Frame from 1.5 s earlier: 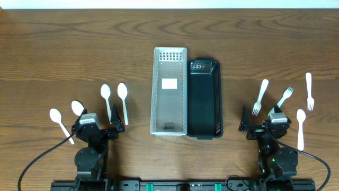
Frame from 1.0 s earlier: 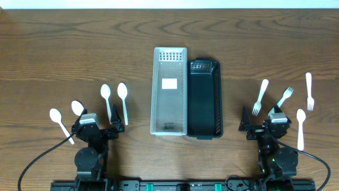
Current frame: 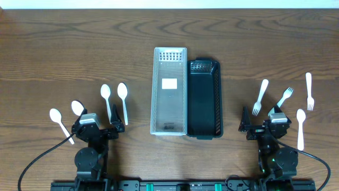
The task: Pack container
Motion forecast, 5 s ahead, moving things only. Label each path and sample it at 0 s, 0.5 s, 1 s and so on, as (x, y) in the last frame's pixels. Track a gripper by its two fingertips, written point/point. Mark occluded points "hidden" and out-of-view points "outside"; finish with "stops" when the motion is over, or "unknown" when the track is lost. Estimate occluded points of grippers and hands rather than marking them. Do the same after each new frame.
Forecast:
robot's left gripper: (86, 109)/(114, 105) (86, 109)/(114, 105) (86, 109)/(114, 105) (86, 109)/(114, 105) (86, 109)/(114, 105) (86, 109)/(113, 105) (84, 103)/(112, 97) (91, 95)/(118, 90) (93, 97)/(119, 92) stops
robot's right gripper: (245, 106)/(274, 105) (245, 106)/(274, 105) (245, 106)/(274, 105) (245, 106)/(274, 105) (245, 106)/(274, 105) (246, 105)/(273, 106) (250, 98)/(276, 104) (251, 85)/(277, 89) (241, 98)/(265, 104) (246, 98)/(268, 107) (250, 104)/(262, 109)

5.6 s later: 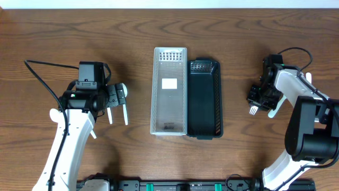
white plastic fork: (259, 97) (239, 72) (219, 67) (202, 91) stops
pale mint plastic fork: (281, 102) (281, 102) (281, 102) (281, 102) (281, 102) (281, 102) (281, 102) (281, 102) (279, 100) (264, 98) (231, 102)
robot's right gripper: (252, 106)/(257, 108) (248, 92)/(254, 94) (205, 86)/(210, 85) (196, 100)/(206, 98) (251, 58)/(273, 69) (287, 81)/(307, 98) (279, 90)/(298, 103) (283, 94)/(290, 99) (284, 95)/(288, 97) (258, 68)/(262, 69) (203, 82)/(208, 82)

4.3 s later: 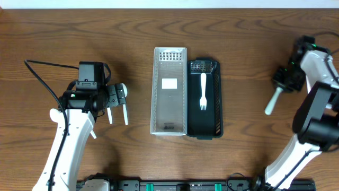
pale mint plastic fork: (276, 96) (244, 100) (212, 105) (193, 107) stops
white plastic spoon with wide handle: hidden hidden hidden (301, 129) (301, 129) (301, 129) (301, 129) (301, 129) (299, 128) (286, 112) (239, 104)
robot's right gripper: (276, 87)/(280, 89) (215, 71)/(220, 71) (197, 91)/(202, 91) (234, 67)/(256, 71) (302, 100)/(328, 118) (296, 111)/(321, 124) (289, 113)/(312, 125) (294, 113)/(307, 120) (297, 115)/(304, 118) (283, 97)/(290, 100) (225, 69)/(233, 70)

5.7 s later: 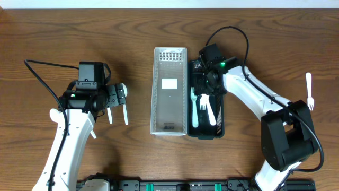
white plastic fork: (309, 92) (309, 92) (309, 92) (309, 92) (309, 92) (308, 91) (307, 91) (301, 71) (237, 36) (195, 75) (195, 81)
robot's right gripper: (196, 90)/(212, 90) (272, 43)/(302, 51) (314, 84)/outside (302, 96)/(326, 106) (300, 99)/(323, 108) (305, 102)/(316, 106) (303, 100)/(308, 101) (297, 80)/(302, 81) (231, 56)/(236, 55) (196, 86)/(201, 86) (196, 92)/(200, 91)

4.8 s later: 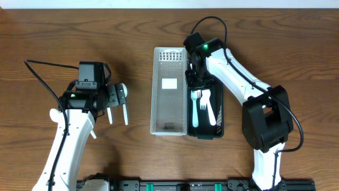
white plastic fork: (194, 80) (195, 83) (199, 97) stops
white plastic spoon: (124, 103) (124, 103) (124, 103) (124, 103) (124, 103) (124, 103) (125, 103) (128, 85) (161, 87) (166, 93) (165, 95)
robot's left gripper: (93, 97)/(119, 93) (93, 97)/(119, 93) (90, 98)/(118, 94) (103, 98)/(128, 95) (112, 99)/(135, 96) (115, 102)/(136, 100) (125, 101)/(126, 101) (124, 90)/(125, 90) (167, 79)/(167, 79) (162, 87)/(175, 90) (88, 70)/(112, 64)
robot's right gripper: (194, 89)/(199, 89) (194, 94)/(204, 93) (195, 69)/(213, 67) (281, 42)/(306, 50) (277, 51)/(302, 58) stops

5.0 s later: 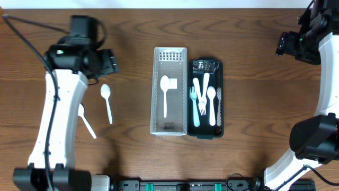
white plastic spoon: (107, 103) (107, 103) (107, 103) (110, 102) (112, 101) (155, 90) (173, 94) (173, 98) stops
robot's left gripper: (86, 71)/(109, 65) (95, 101)/(114, 94) (102, 106)/(120, 100) (110, 105)/(114, 104) (111, 105)/(112, 105) (165, 76)/(166, 76) (163, 92)/(172, 95) (95, 72)/(115, 68) (69, 116)/(85, 102) (77, 124)/(94, 109) (84, 122)/(100, 108)

